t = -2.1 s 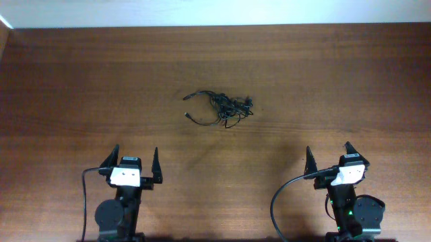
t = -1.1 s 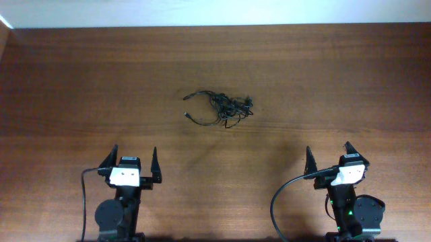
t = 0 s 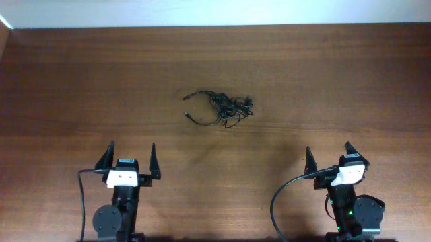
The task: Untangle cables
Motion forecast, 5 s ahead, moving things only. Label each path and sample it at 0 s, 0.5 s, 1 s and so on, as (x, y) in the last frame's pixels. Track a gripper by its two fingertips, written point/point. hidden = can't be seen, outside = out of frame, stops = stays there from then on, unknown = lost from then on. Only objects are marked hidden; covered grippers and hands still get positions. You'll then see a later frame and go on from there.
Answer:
tangled black cables: (224, 108) (224, 108) (224, 108) (224, 108) (224, 108) (224, 108) (225, 109) (226, 110) (236, 92) (246, 75) (242, 82)
robot's left gripper: (114, 142)/(152, 144) (115, 126)/(155, 132) (125, 80)/(161, 88) (129, 73)/(163, 80) (129, 72)/(161, 78) (174, 89)/(195, 91) (204, 103)/(215, 100) (213, 107)/(217, 106) (230, 82)/(230, 82) (235, 67)/(235, 67) (235, 74)/(235, 74)
robot's right gripper: (309, 148)/(345, 143) (309, 148)/(345, 143) (309, 148)/(345, 143) (304, 149)/(340, 142) (294, 146)/(324, 135) (287, 105)/(310, 104) (283, 104)/(303, 107) (283, 104)/(303, 108) (282, 102)/(301, 106) (262, 88)/(276, 89) (242, 84)/(254, 83)

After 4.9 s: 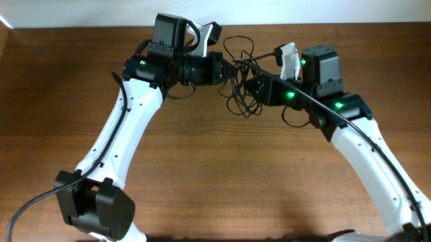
tangled black cables: (243, 81) (238, 87) (233, 88) (233, 89) (237, 88) (256, 83) (266, 86) (255, 94) (246, 104) (235, 111) (240, 124)
robot's left gripper: (235, 71)/(235, 71) (233, 75)/(233, 75) (225, 77)/(225, 77) (230, 79)/(230, 79) (232, 78)/(232, 78) (229, 76)/(229, 76) (200, 71)/(200, 71) (155, 72)/(155, 72) (126, 73)/(126, 73) (94, 83)/(94, 83) (142, 79)/(171, 78)
robot's right gripper: (246, 85)/(258, 85) (235, 84)/(246, 83) (241, 82)/(252, 82) (229, 87)/(240, 87) (227, 86)/(238, 86) (250, 83)/(250, 83) (286, 84)/(286, 84) (304, 100)/(304, 100) (333, 123)/(333, 123) (317, 126)/(317, 126) (262, 124)/(281, 127)

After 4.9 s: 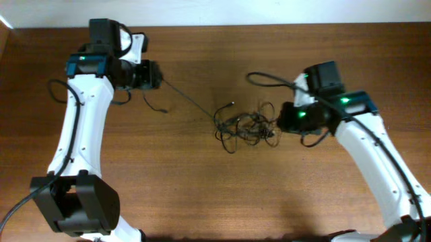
tangled black cables: (239, 124) (245, 126) (245, 126) (245, 126) (245, 126) (245, 126) (240, 113) (243, 97) (246, 81) (225, 78) (202, 88)
robot's left gripper: (142, 79)/(162, 78) (182, 80)/(206, 89) (201, 111)/(217, 124) (131, 99)/(165, 102) (229, 109)/(242, 124) (243, 128)/(252, 139) (253, 128)/(253, 128) (256, 74)/(256, 74) (259, 72)/(259, 72) (234, 68)/(234, 68) (188, 77)/(188, 77)
robot's right gripper: (278, 123)/(283, 124) (268, 112)/(294, 122) (273, 109)/(296, 119) (274, 110)/(297, 120) (277, 110)/(302, 120) (287, 108)/(312, 120) (286, 108)/(311, 119) (263, 95)/(278, 100) (252, 85)/(263, 87) (284, 88)/(284, 88) (361, 89)/(361, 89)

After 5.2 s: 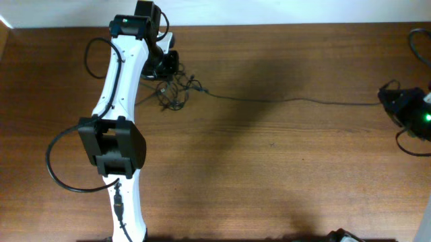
tangled black cables: (195, 92) (192, 94) (197, 95) (201, 95) (208, 78) (217, 78) (226, 84) (232, 84) (238, 84) (241, 87) (229, 106)
robot's left gripper: (175, 79)/(175, 79) (147, 76)/(147, 76) (145, 75)/(145, 75) (168, 76)/(168, 76) (188, 33)/(188, 33) (194, 31)/(194, 31) (205, 33)/(205, 33) (207, 33)/(207, 33) (174, 38)/(174, 38) (165, 41)/(165, 41) (143, 41)/(143, 41)
robot's right gripper: (378, 92)/(378, 92) (398, 110)/(398, 110) outside outside (327, 107)/(329, 107) (281, 95)/(304, 99) (237, 84)/(257, 82) (235, 84)/(235, 84) (301, 73)/(301, 73) (378, 89)/(378, 89) (374, 98)/(374, 98)

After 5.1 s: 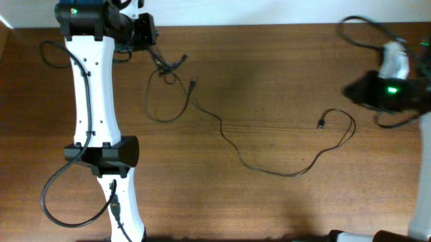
tangled black cables: (226, 111) (246, 106) (245, 105) (248, 109) (274, 114) (275, 117) (275, 118) (274, 118) (274, 118) (274, 104) (276, 102)
robot's left gripper: (154, 41)/(154, 41) (208, 29)/(208, 29) (214, 28)/(214, 28) (165, 49)/(171, 46) (189, 50)/(206, 52) (252, 69)/(262, 74) (255, 82)/(263, 88) (252, 92)/(259, 97) (205, 73)/(215, 75) (199, 46)/(210, 48) (245, 57)/(258, 58)
robot's right gripper: (343, 90)/(344, 90) (252, 81)/(263, 82) (226, 78)/(234, 77) (259, 70)/(259, 70) (272, 72)/(273, 72) (273, 74)/(273, 74) (273, 75)/(273, 75) (273, 76)/(273, 76) (274, 76)/(274, 76) (274, 47)/(274, 47) (274, 43)/(274, 43)

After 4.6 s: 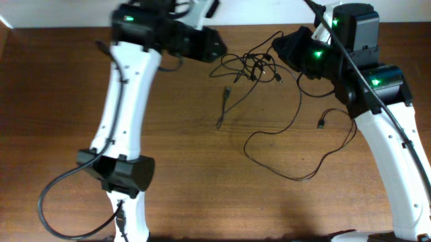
tangled black cables: (274, 101) (277, 102) (260, 103) (247, 104) (246, 105) (244, 105) (244, 105) (242, 104) (232, 108) (228, 110) (228, 110)
robot's left gripper: (215, 48)/(226, 50) (246, 57)/(262, 58) (250, 60)/(250, 60) (206, 52)/(207, 52) (214, 57)/(214, 57) (215, 57)/(215, 57) (214, 55)/(214, 55) (211, 40)/(211, 40) (177, 52)/(177, 52) (187, 64)/(187, 64) (187, 61)/(187, 61)
robot's right gripper: (274, 43)/(275, 43) (274, 43)/(274, 43) (274, 53)/(274, 53) (299, 91)/(299, 91) (240, 66)/(260, 66) (223, 75)/(241, 73) (232, 63)/(249, 71) (223, 89)/(232, 94) (241, 92)/(243, 93) (203, 84)/(220, 79) (195, 82)/(213, 75)

